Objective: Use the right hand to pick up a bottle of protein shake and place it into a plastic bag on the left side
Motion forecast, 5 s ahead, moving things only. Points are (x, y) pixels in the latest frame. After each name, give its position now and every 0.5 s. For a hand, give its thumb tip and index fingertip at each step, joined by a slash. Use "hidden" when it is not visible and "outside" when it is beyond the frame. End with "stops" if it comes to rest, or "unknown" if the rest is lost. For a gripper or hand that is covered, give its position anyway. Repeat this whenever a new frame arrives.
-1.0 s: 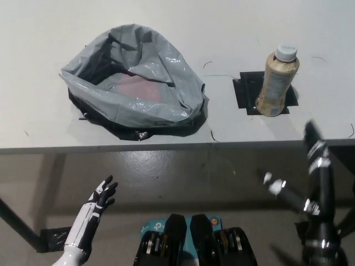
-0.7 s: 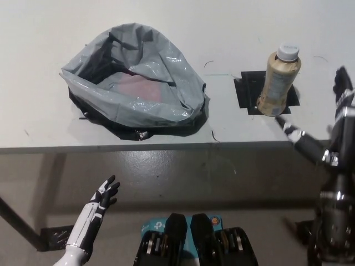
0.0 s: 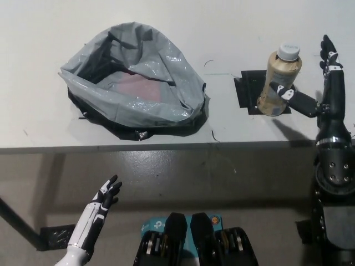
tan protein shake bottle: (278, 81) (278, 81) (270, 74) (276, 79) (265, 43) (180, 38) (120, 45) (127, 54) (121, 81) stops
left robot hand: (112, 191)/(116, 176) (112, 191)/(117, 176) (113, 191)/(118, 176) (114, 187)/(119, 168) (114, 186)/(120, 167) (115, 187)/(121, 168) (117, 187)/(123, 167) (119, 185)/(126, 165) (122, 184)/(128, 161) stops
right robot hand: (271, 84)/(326, 35) (257, 93)/(303, 49) (240, 80)/(281, 42) (261, 52)/(298, 45) (243, 19)/(284, 0) (151, 35)/(169, 3) (96, 64)/(78, 9) (111, 68)/(89, 11) (131, 61)/(117, 2) (170, 34)/(196, 1) (223, 107)/(257, 52)

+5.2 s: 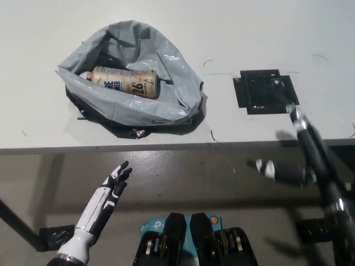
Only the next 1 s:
left robot hand: (123, 182)/(128, 161) (108, 176)/(116, 156) (106, 177)/(114, 157)
right robot hand: (248, 162)/(276, 86) (243, 198)/(280, 140) (244, 206)/(271, 152)

